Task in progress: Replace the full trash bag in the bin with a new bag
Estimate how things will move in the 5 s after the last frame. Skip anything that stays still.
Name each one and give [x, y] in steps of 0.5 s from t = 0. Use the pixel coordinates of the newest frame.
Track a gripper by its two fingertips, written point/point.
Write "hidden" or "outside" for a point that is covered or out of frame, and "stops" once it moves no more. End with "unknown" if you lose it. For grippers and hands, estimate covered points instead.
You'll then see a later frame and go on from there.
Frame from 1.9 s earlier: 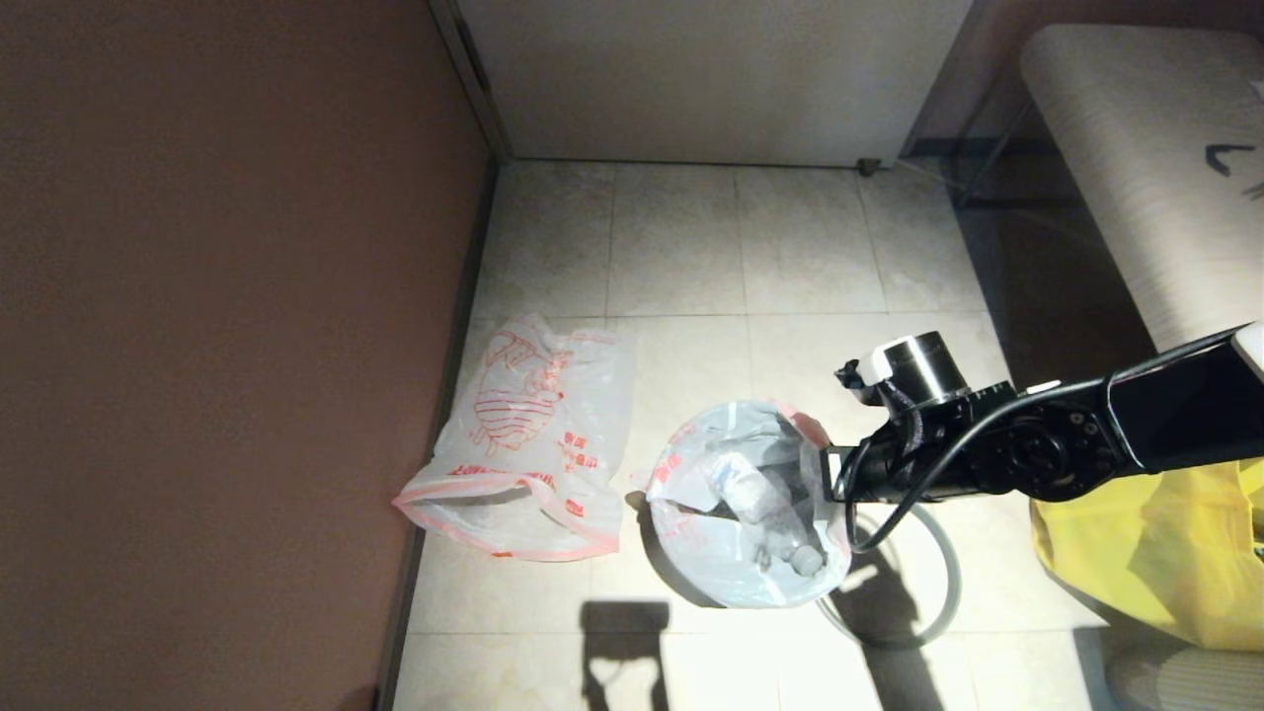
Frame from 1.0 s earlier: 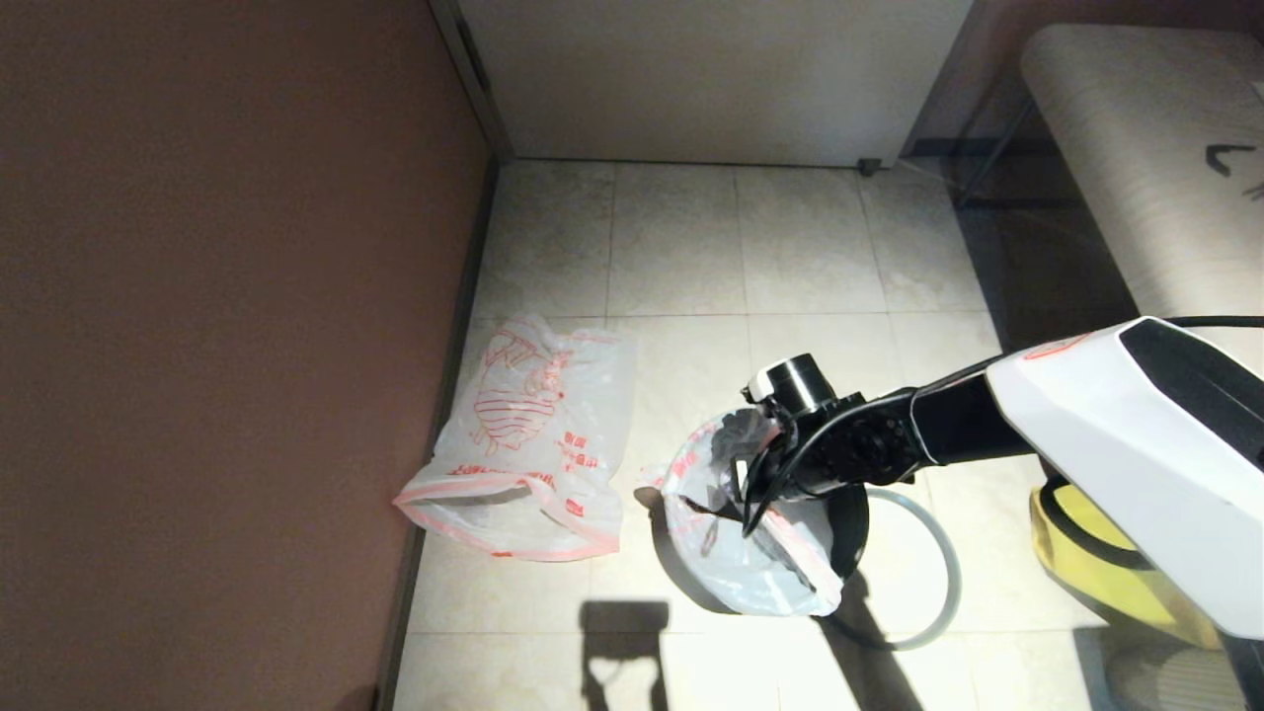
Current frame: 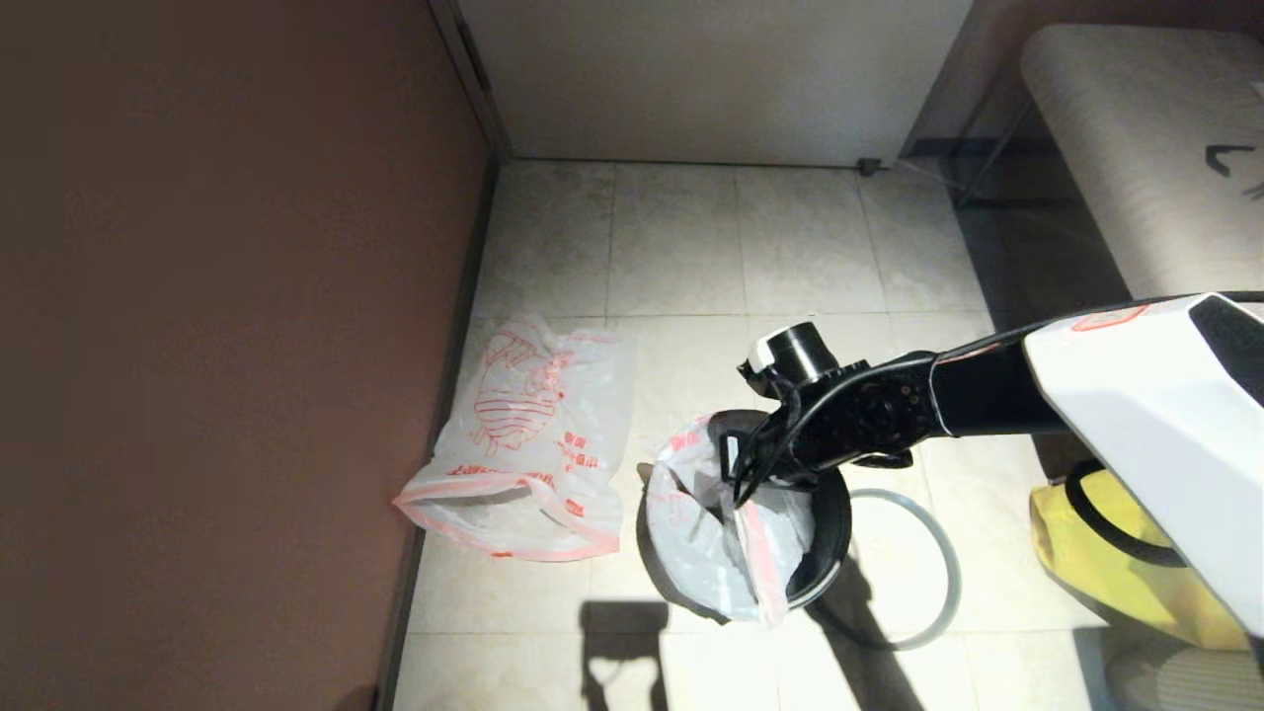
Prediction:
filled white trash bag: [727, 517] [719, 524] [717, 531] [698, 502] [709, 486] [718, 504] [732, 468] [797, 343] [912, 215] [994, 229] [950, 355]
black round trash bin: [747, 517] [736, 520] [733, 527] [720, 505] [735, 490] [755, 519] stops
robot's right gripper: [729, 474]/[730, 474] [714, 475]/[715, 474] [708, 483]/[710, 483] [717, 472]/[718, 472] [728, 467]/[730, 467] [737, 467]/[739, 467] [766, 394]/[768, 394] [929, 94]/[931, 95] outside outside [1119, 249]/[1121, 249]

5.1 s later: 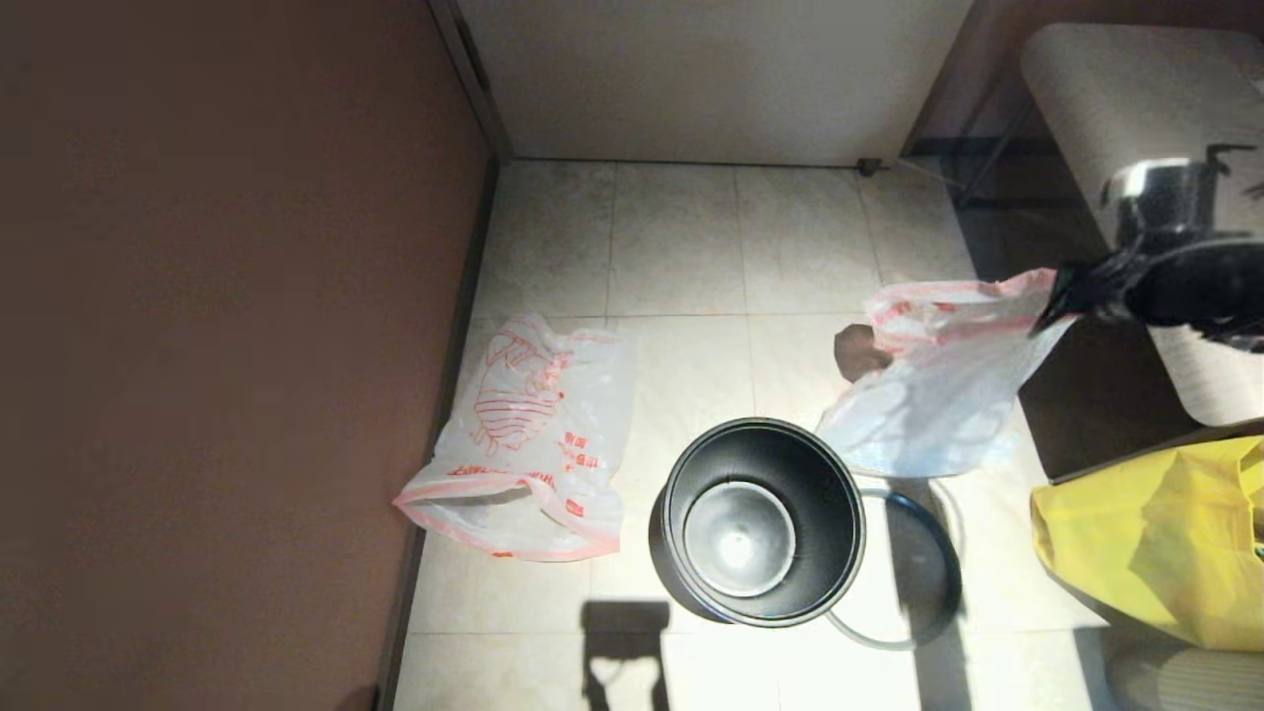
filled white trash bag: [936, 379] [918, 394] [909, 403] [907, 400] [910, 407] [922, 398] [920, 382] [898, 382] [891, 383] stops
robot's right gripper: [1100, 288]/[1102, 289] [1021, 481]/[1023, 481] [987, 500]/[995, 500] [978, 474]/[1033, 484] [952, 420]/[1029, 452] [952, 332]/[1018, 388] [969, 229]/[1014, 308] [997, 159]/[1034, 252] [1029, 222]/[1055, 249] [1139, 211]/[1142, 212] outside

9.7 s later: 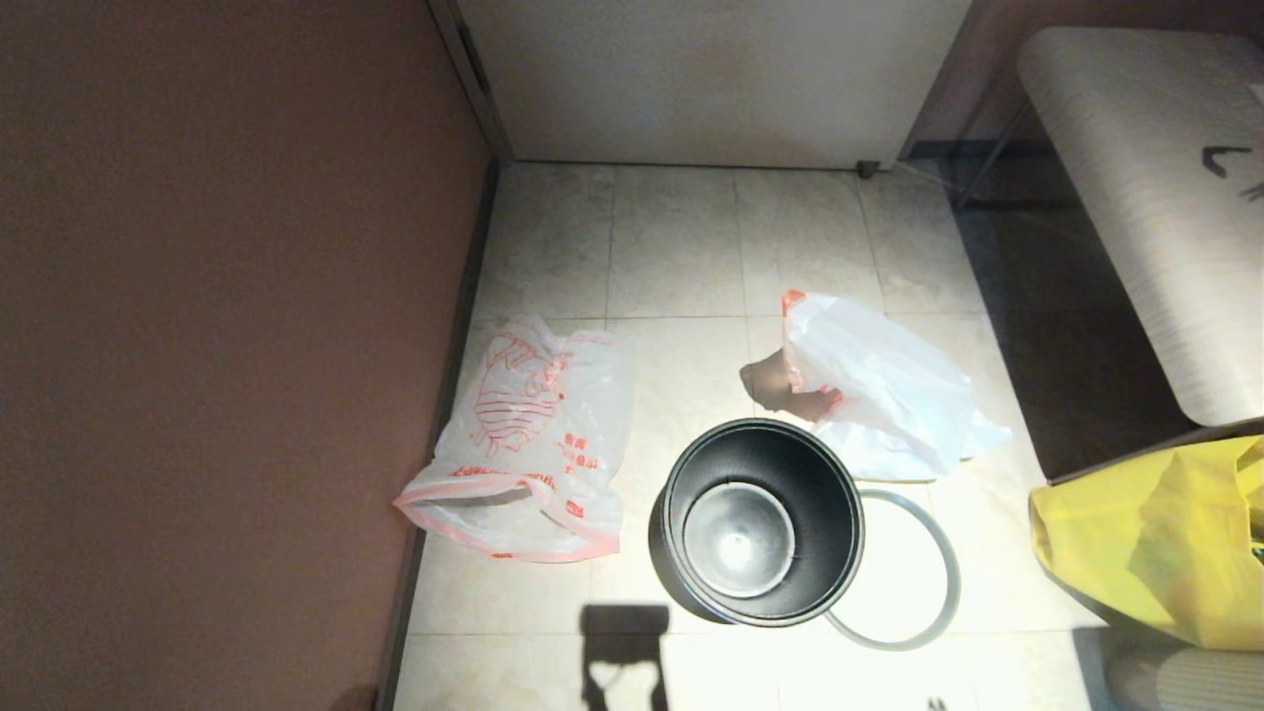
empty white bag with red print: [527, 446] [527, 446] [527, 446] [527, 446] [527, 446] [527, 446] [527, 446] [527, 446] [527, 447] [529, 455] [519, 483]
robot's left gripper: outside outside [214, 489]/[217, 491] [414, 493]/[416, 494] [494, 507]/[495, 508] [499, 502]/[529, 501] [504, 496]/[556, 488] [505, 489]/[562, 479] [517, 478]/[550, 473] [526, 495]/[527, 495] [505, 482]/[507, 482]

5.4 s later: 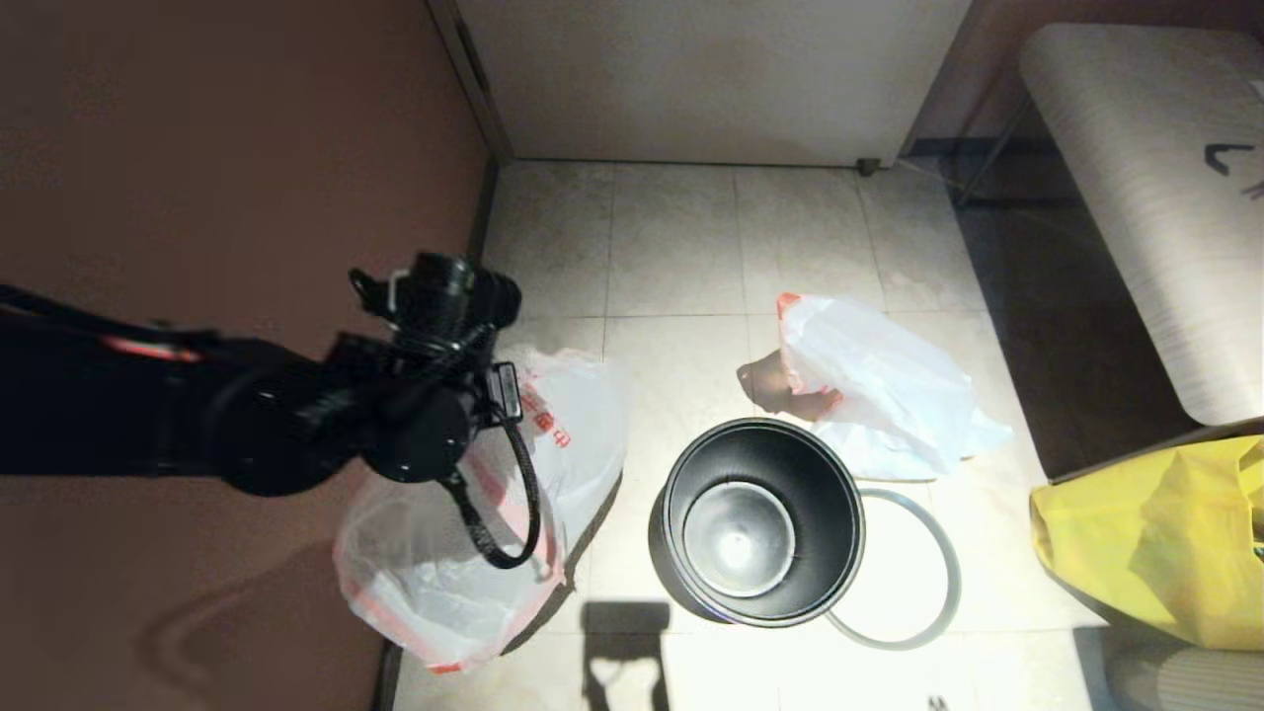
empty white bag with red print: [486, 508] [453, 475] [550, 510] [643, 556] [696, 571] [727, 565] [707, 545] [682, 539] stops
robot's left gripper: [460, 390]/[462, 390] [395, 431]/[399, 431] [537, 484]/[540, 485] [625, 534]/[629, 535] [653, 617]/[656, 619] [676, 532]/[678, 533] [638, 493]/[640, 493] [616, 482]/[618, 482] [615, 475]/[617, 475] [604, 492]/[606, 492] [597, 512]/[599, 512]
robot's right gripper: outside outside outside outside outside [1025, 427]/[1026, 427] [850, 488]/[851, 488] [766, 534]/[767, 534] [746, 530]/[747, 530] [767, 520]/[769, 519] [780, 433]/[782, 434]

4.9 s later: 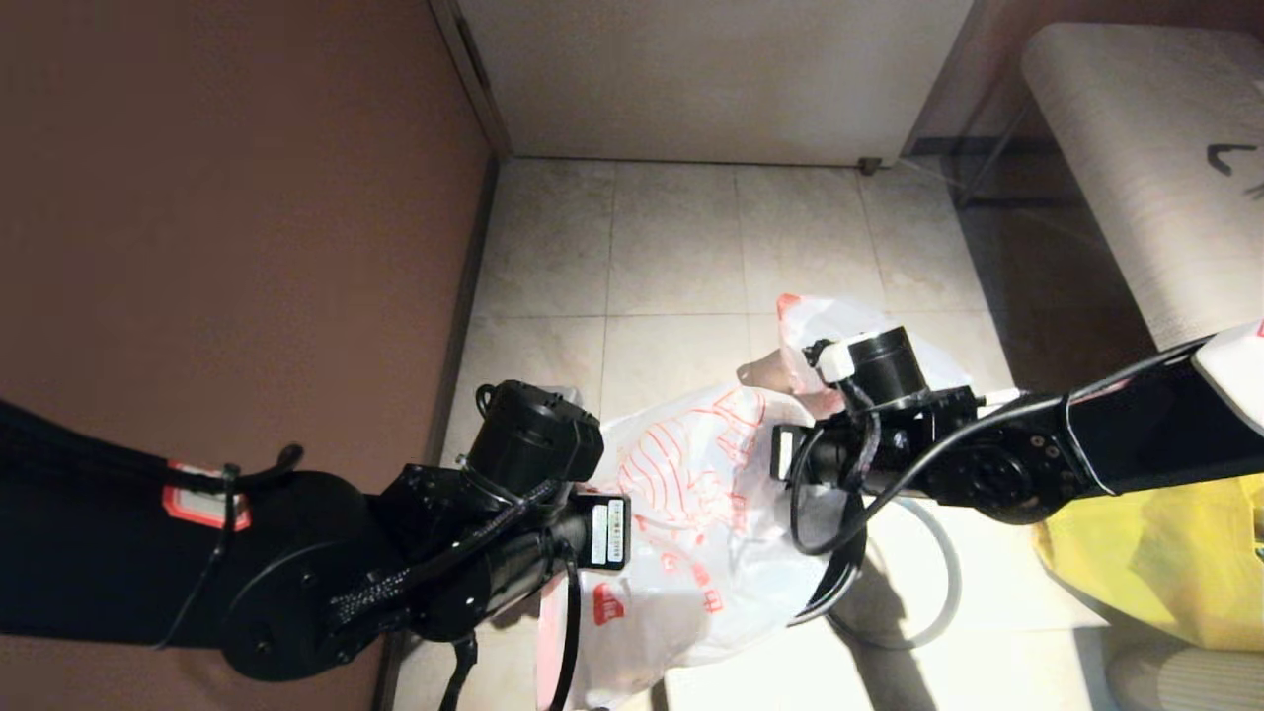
empty white bag with red print: [683, 541] [685, 554] [685, 562] [685, 567] [685, 567] [675, 575] [674, 574] [675, 566] [671, 557] [668, 548] [671, 540]
robot's left gripper: [596, 509]/[598, 509] [615, 530]/[617, 531] [619, 556]/[621, 557] [617, 563]/[619, 563] [622, 565]/[623, 566] [621, 554]/[623, 554] [613, 554]/[615, 554] [594, 519]/[596, 519] [593, 495]/[595, 495] [576, 486]/[578, 486] [572, 475]/[574, 475]
robot's right gripper: [782, 452]/[784, 452] [773, 366]/[774, 366] [767, 405]/[769, 405] [761, 428]/[762, 428] [771, 457]/[772, 457] [763, 502]/[764, 502] [756, 527]/[758, 527] [794, 481]/[795, 482] [866, 559]/[868, 559] [845, 549]/[846, 549] [805, 569]/[807, 569]

